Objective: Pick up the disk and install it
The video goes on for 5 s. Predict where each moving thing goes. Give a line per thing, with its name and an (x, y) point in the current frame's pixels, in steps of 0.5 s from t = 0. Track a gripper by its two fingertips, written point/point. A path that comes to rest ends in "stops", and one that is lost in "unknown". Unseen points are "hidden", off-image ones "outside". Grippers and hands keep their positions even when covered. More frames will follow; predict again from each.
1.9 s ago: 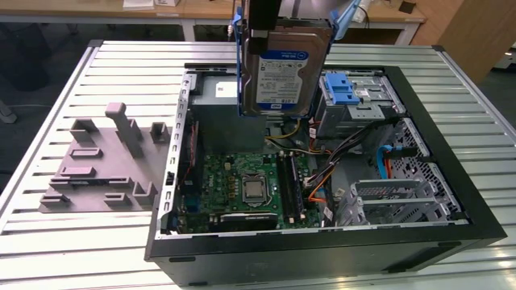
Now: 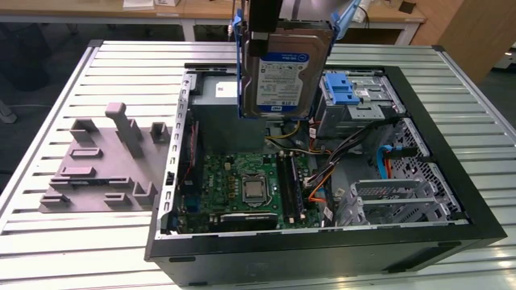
hard disk in blue caddy: (284, 71) (284, 71) (284, 71) (289, 72) (295, 73) (296, 77) (297, 81) (301, 84) (306, 85) stops
gripper: (255, 41)/(255, 54) (255, 41)/(255, 54) (255, 41)/(255, 54) (259, 42)/(260, 55) (266, 43)/(267, 56) (267, 45)/(267, 58) (267, 50)/(268, 63) (270, 53)/(271, 68) (276, 55)/(278, 69) stops

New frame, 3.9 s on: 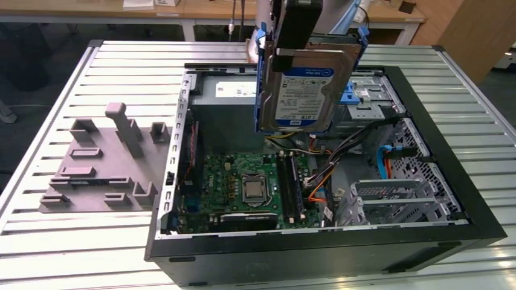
hard disk in blue caddy: (306, 85) (306, 85) (306, 86) (307, 87) (307, 89) (307, 90) (307, 91) (308, 93) (309, 94) (313, 97) (316, 102)
gripper: (276, 54)/(277, 69) (276, 55)/(278, 69) (276, 55)/(278, 69) (276, 56)/(278, 70) (277, 58)/(278, 72) (277, 59)/(279, 74) (277, 59)/(279, 74) (277, 61)/(279, 76) (278, 63)/(279, 78) (283, 64)/(285, 79) (285, 71)/(287, 87)

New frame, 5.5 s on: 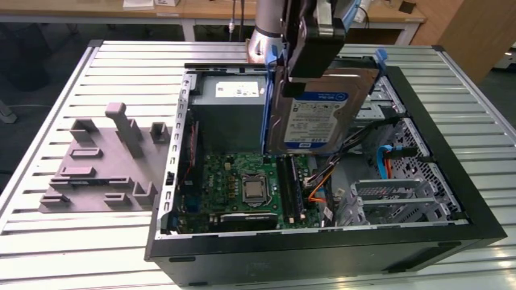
hard disk in blue caddy: (318, 109) (320, 114) (324, 120) (331, 128) (339, 135) (353, 137) (360, 143) (366, 149) (378, 150) (389, 151) (392, 151)
gripper: (286, 77)/(289, 93) (290, 80)/(293, 97) (291, 89)/(294, 107) (295, 98)/(298, 117) (306, 103)/(310, 122) (323, 106)/(328, 125) (330, 111)/(336, 130) (335, 117)/(341, 138) (350, 119)/(357, 139) (363, 121)/(371, 140) (364, 121)/(372, 140)

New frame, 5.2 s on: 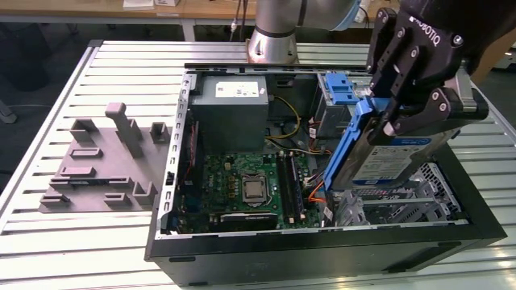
hard disk in blue caddy: (393, 151) (399, 151) (406, 151) (414, 151) (419, 151) (422, 152) (425, 153) (425, 156) (424, 158) (424, 160) (423, 162)
gripper: (367, 121)/(374, 140) (376, 121)/(384, 140) (378, 121)/(386, 140) (388, 121)/(397, 141) (395, 122)/(404, 142) (398, 123)/(408, 143) (404, 124)/(413, 144) (406, 125)/(416, 145) (406, 128)/(416, 147) (406, 131)/(415, 151) (405, 134)/(415, 153)

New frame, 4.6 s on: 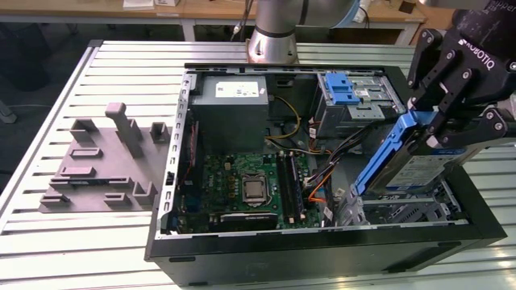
hard disk in blue caddy: (424, 160) (423, 162) (422, 164) (421, 166) (420, 168) (418, 169) (417, 171) (415, 173) (406, 181) (385, 201) (381, 205)
gripper: (406, 132)/(415, 151) (405, 134)/(414, 153) (403, 136)/(413, 156) (402, 139)/(411, 158) (400, 141)/(409, 160) (400, 142)/(409, 161) (399, 143)/(408, 162) (397, 145)/(406, 164) (396, 147)/(405, 166) (392, 146)/(404, 174) (389, 153)/(399, 176)

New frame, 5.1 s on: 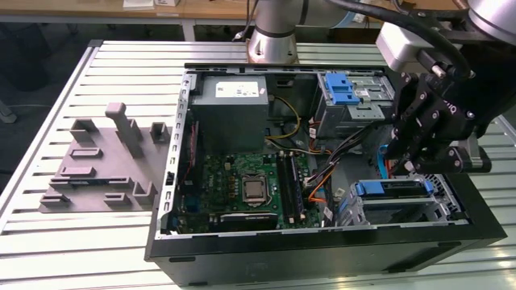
gripper: (389, 155)/(398, 175) (391, 163)/(394, 169) (393, 166)/(393, 166) (392, 167)/(392, 167) (392, 167)/(392, 167) (393, 167)/(393, 167) (397, 167)/(397, 167) (399, 166)/(399, 167) (399, 166)/(399, 167) (400, 166)/(400, 167) (404, 166)/(404, 167)

